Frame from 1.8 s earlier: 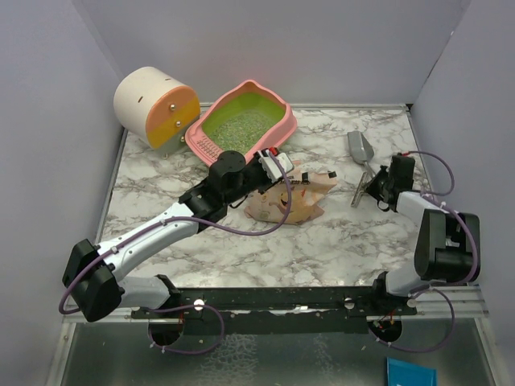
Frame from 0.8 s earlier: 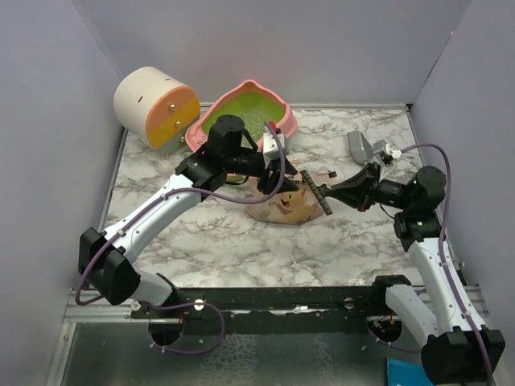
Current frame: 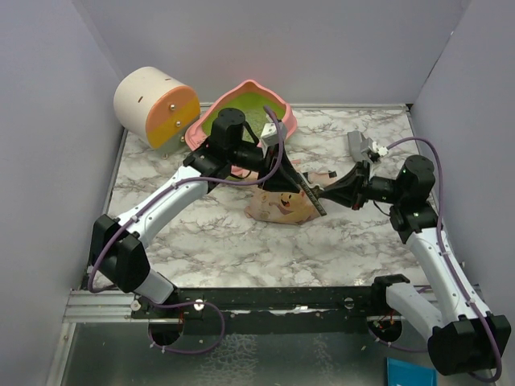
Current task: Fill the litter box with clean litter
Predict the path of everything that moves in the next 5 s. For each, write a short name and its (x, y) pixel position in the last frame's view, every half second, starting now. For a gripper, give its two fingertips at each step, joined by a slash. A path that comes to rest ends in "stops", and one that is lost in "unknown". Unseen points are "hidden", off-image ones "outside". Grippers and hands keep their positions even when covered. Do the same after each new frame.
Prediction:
long dark bag clip: (312, 194) (308, 198) (308, 197) (307, 191) (307, 191) (306, 194) (306, 188) (306, 175) (315, 160) (320, 163) (323, 173)
robot's left gripper: (302, 182)/(300, 189) (291, 161)/(291, 173) (291, 164)/(291, 173) (297, 174)/(296, 180) (298, 177)/(297, 177) (296, 179)/(296, 180) (296, 178)/(296, 179) (290, 156)/(294, 166) (276, 156)/(280, 169) (288, 171)/(289, 184) (291, 177)/(292, 188)
robot's right gripper: (320, 193)/(320, 192) (317, 196)/(317, 195) (317, 195)/(317, 194) (316, 191)/(316, 189) (315, 193)/(316, 187) (314, 189)/(317, 178) (315, 188)/(315, 185) (317, 168)/(318, 166) (320, 158)/(321, 156) (325, 163)/(326, 160) (325, 171)/(326, 169)

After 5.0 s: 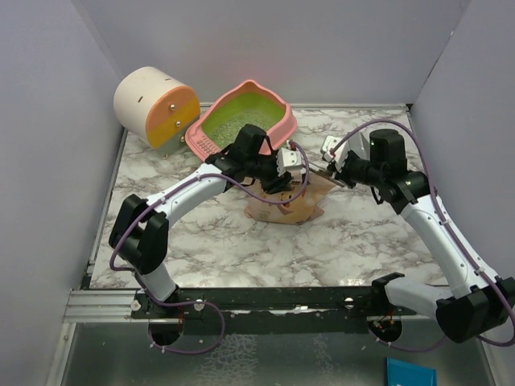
long dark bag clip: (323, 173) (312, 177) (304, 181) (300, 183) (298, 185) (296, 187) (294, 189) (293, 188) (290, 186) (295, 186) (297, 186)
robot's left gripper: (291, 177)/(292, 189) (284, 174)/(286, 184) (285, 181)/(285, 181) (286, 183)/(286, 184) (286, 186)/(286, 187) (286, 187)/(286, 188) (285, 190)/(285, 191) (285, 190)/(285, 191) (278, 165)/(281, 173) (189, 132)/(198, 131) (185, 155)/(197, 150)
robot's right gripper: (325, 171)/(326, 168) (323, 177)/(324, 175) (323, 185)/(324, 182) (324, 182)/(324, 179) (324, 181)/(324, 179) (321, 185)/(321, 182) (315, 190)/(316, 187) (311, 190)/(311, 186) (309, 194)/(315, 167) (349, 138)/(376, 136) (348, 151)/(367, 154)

